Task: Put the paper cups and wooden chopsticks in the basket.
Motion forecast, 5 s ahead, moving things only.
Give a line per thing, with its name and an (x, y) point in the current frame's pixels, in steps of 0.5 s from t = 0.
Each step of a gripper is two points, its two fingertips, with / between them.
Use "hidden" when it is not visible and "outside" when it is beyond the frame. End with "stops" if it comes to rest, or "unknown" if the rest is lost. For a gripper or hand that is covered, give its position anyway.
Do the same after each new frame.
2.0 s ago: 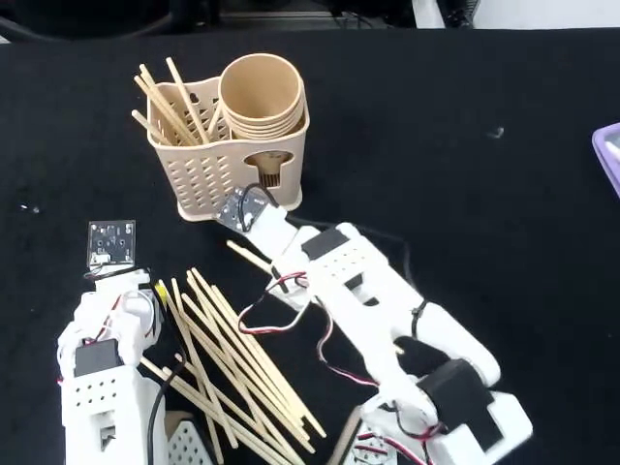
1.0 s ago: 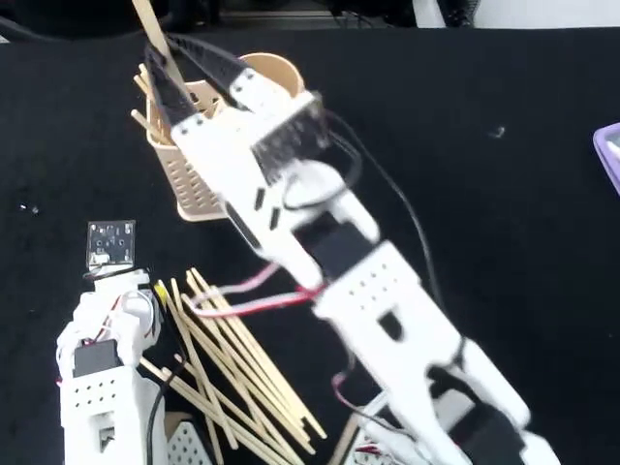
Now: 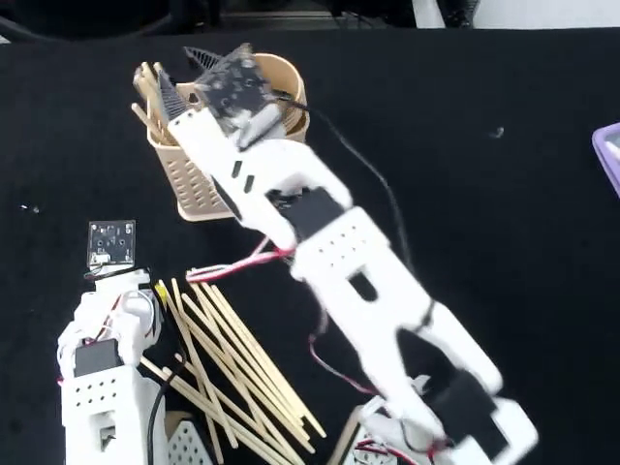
wooden chopstick: (268, 361) (271, 359) (273, 357) (275, 356) (290, 325) (260, 326) (264, 333) (264, 323) (263, 322) (271, 316) (287, 308)
wooden chopstick: (248, 343) (250, 342) (251, 340) (253, 339) (262, 320) (258, 347) (253, 346) (251, 347) (255, 347) (265, 321) (284, 312)
wooden chopstick: (246, 358) (245, 357) (243, 356) (242, 355) (242, 355) (242, 355) (242, 355) (239, 354) (238, 354) stops
right gripper: (158, 67)/(185, 49) (186, 158)/(211, 141) (214, 248)/(237, 232) (242, 339)/(263, 324) (263, 322)/(284, 306) (247, 334)/(267, 318) (240, 337)/(262, 319) (241, 332)/(260, 315) (246, 331)/(262, 315) (259, 320)/(266, 311) (264, 299)/(272, 290)

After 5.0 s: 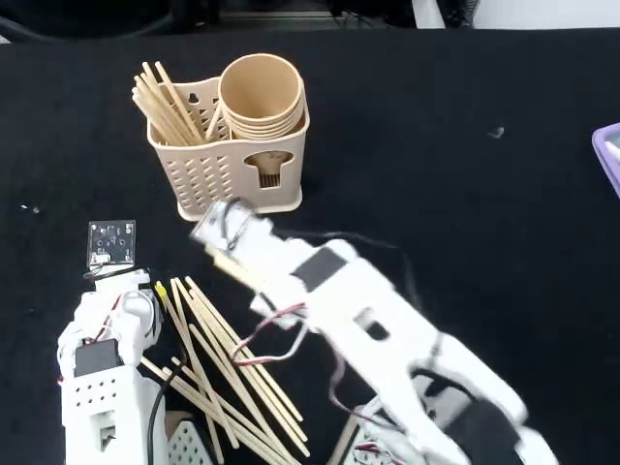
wooden chopstick: (287, 308) (219, 108) (170, 53) (188, 82) (197, 124) stops
wooden chopstick: (284, 312) (213, 110) (164, 55) (182, 84) (189, 126) stops
wooden chopstick: (244, 349) (244, 349) (244, 349) (244, 349) (244, 349) (244, 349) (248, 347) (263, 343) (276, 343) (276, 343) (268, 309)
wooden chopstick: (233, 355) (233, 355) (233, 355) (233, 355) (233, 355) (233, 355) (239, 351) (251, 344) (259, 339) (261, 339) (252, 317)
wooden chopstick: (248, 374) (248, 374) (248, 374) (248, 374) (248, 374) (248, 374) (242, 361) (232, 341) stops
right gripper: (264, 299)/(272, 290) (206, 124)/(222, 111) (142, 32)/(160, 19) (175, 79)/(191, 75) (215, 179)/(245, 163) (228, 334)/(251, 316) (233, 355)/(254, 339) (249, 339)/(267, 325) (255, 332)/(272, 317) (247, 334)/(264, 319) (237, 298)/(252, 285)

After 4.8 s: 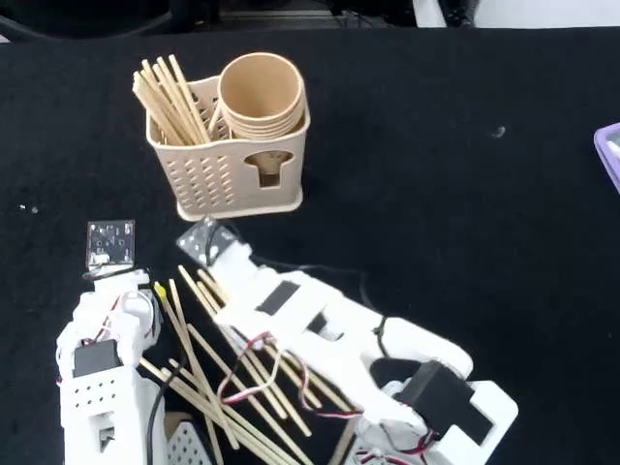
wooden chopstick: (279, 341) (253, 261) (226, 181) (200, 102) (152, 63) (170, 100) (184, 130) stops
wooden chopstick: (260, 339) (240, 285) (221, 231) (201, 176) (102, 271) stops
left gripper: (159, 286)/(136, 289) (159, 286)/(136, 289) (159, 286)/(136, 289) (159, 286)/(136, 289) (159, 286)/(136, 289) (159, 286)/(136, 289) (158, 286)/(134, 289) (118, 283)/(96, 290) (46, 277)/(26, 293) (52, 278)/(33, 293) (59, 278)/(39, 293)
right gripper: (246, 331)/(262, 319) (222, 248)/(237, 235) (199, 165)/(213, 151) (175, 81)/(189, 68) (117, 19)/(130, 10) (164, 79)/(186, 65) (204, 179)/(232, 160) (214, 354)/(235, 333) (213, 396)/(230, 372) (212, 404)/(227, 379) (211, 412)/(225, 387)

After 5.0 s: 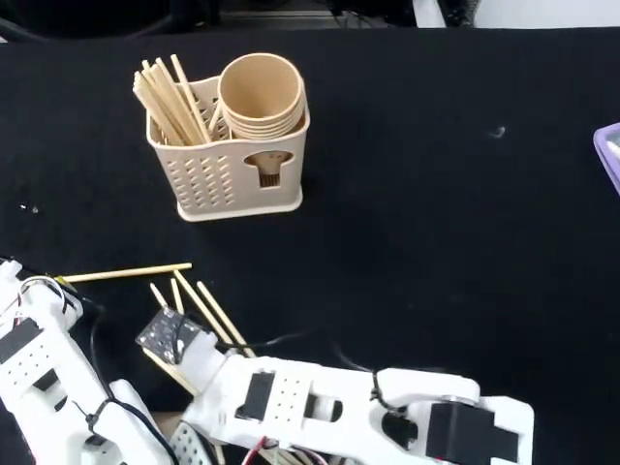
wooden chopstick: (254, 357) (276, 327) (292, 308) (296, 303) stops
wooden chopstick: (229, 344) (247, 325) (260, 311) (263, 307) stops
wooden chopstick: (198, 362) (223, 342) (235, 331) (237, 328) (240, 326) (242, 324) stops
wooden chopstick: (251, 395) (265, 386) (270, 382) stops
wooden chopstick: (197, 371) (197, 371) (197, 371) (197, 371) (197, 371) (198, 371) (202, 368) (216, 355) (230, 342) (226, 332) (221, 346)
wooden chopstick: (241, 418) (262, 402) (269, 392) stops
wooden chopstick: (213, 408) (242, 389) (245, 383) (236, 383) (236, 384) (239, 386) (241, 385) (243, 381) (246, 377) stops
wooden chopstick: (235, 424) (258, 405) (258, 397) (251, 397) (251, 397) (253, 396) (255, 395) (261, 394) (267, 394) stops
left gripper: (59, 278)/(39, 293) (59, 278)/(39, 293) (59, 278)/(39, 293) (48, 283)/(28, 297) (41, 286)/(21, 300) (31, 289)/(13, 304) (18, 293)/(3, 309) (20, 290)/(5, 306) (22, 288)/(6, 304) (27, 284)/(10, 300) (27, 284)/(10, 300)
right gripper: (211, 412)/(225, 387) (231, 376)/(243, 355) (221, 376)/(234, 355) (207, 390)/(222, 367) (215, 386)/(229, 364) (216, 381)/(232, 360) (211, 380)/(229, 359) (220, 369)/(235, 351) (229, 359)/(241, 344) (227, 356)/(243, 339) (232, 378)/(247, 358)

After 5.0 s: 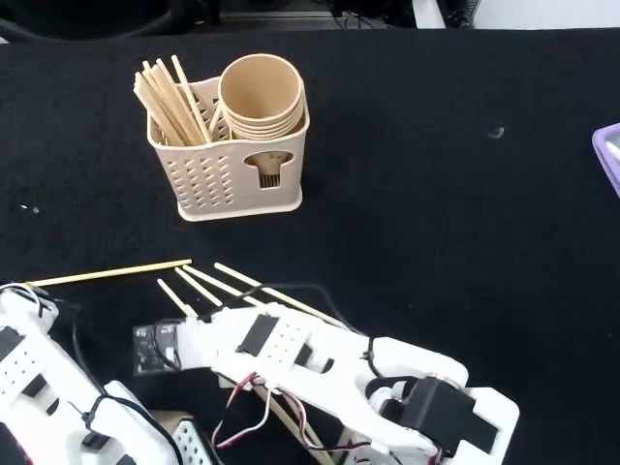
wooden chopstick: (296, 303) (296, 303) (296, 303) (315, 266) (327, 241) stops
wooden chopstick: (263, 307) (266, 306) (269, 303) (292, 282) (306, 268) stops
wooden chopstick: (244, 323) (254, 315) (261, 308) (275, 287) (282, 274) stops
wooden chopstick: (274, 380) (276, 377) (279, 374) (273, 333) (267, 306) stops
wooden chopstick: (221, 346) (231, 338) (229, 335) (245, 325) (259, 318) stops
wooden chopstick: (268, 389) (275, 388) (277, 386) (282, 351) (280, 322) (279, 328) (278, 345) (276, 358) (276, 346) (291, 335) (275, 333)
wooden chopstick: (248, 378) (259, 376) (263, 376) (239, 353) (223, 337) (223, 337) (223, 337) (224, 336) (217, 338) stops
wooden chopstick: (269, 395) (273, 393) (275, 391) (265, 376) (258, 366) (258, 366) (258, 366) (259, 364) (257, 368) stops
right gripper: (232, 378)/(247, 358) (244, 372)/(255, 356) (245, 365)/(256, 349) (244, 335)/(253, 321) (249, 320)/(254, 308) (263, 333)/(266, 321) (265, 350)/(268, 339) (260, 370)/(265, 352) (253, 358)/(263, 338) (255, 341)/(268, 319) (243, 343)/(258, 322)

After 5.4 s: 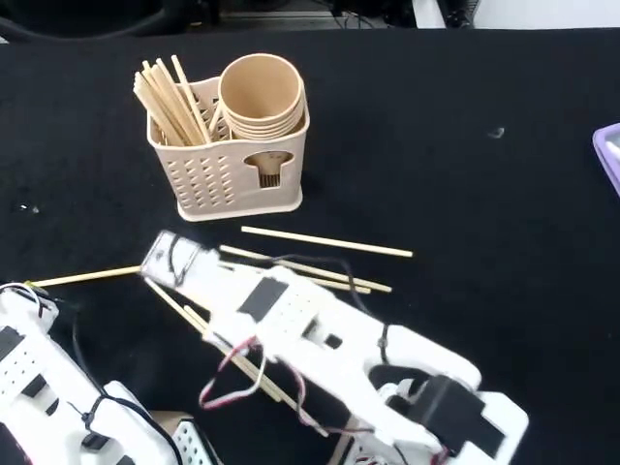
wooden chopstick: (213, 339) (213, 339) (213, 339) (215, 339) (218, 318) (202, 209) (178, 60) (173, 51) (179, 85) (189, 120) (178, 132)
wooden chopstick: (256, 371) (256, 371) (256, 371) (255, 367) (251, 336) (233, 235) (194, 97) (193, 87) (203, 120) (220, 146) (225, 153)
left gripper: (27, 284)/(10, 300) (27, 284)/(10, 300) (27, 284)/(10, 300) (27, 284)/(10, 300) (27, 284)/(10, 300) (27, 284)/(10, 300) (31, 284)/(13, 300) (35, 282)/(16, 298) (35, 282)/(16, 298) (42, 278)/(23, 295) (53, 273)/(34, 289)
right gripper: (233, 345)/(249, 325) (227, 360)/(244, 339) (232, 366)/(248, 345) (230, 357)/(240, 345) (231, 330)/(237, 320) (210, 219)/(219, 208) (158, 44)/(173, 34) (156, 35)/(171, 29) (168, 73)/(193, 59) (214, 150)/(248, 128) (258, 247)/(287, 229)

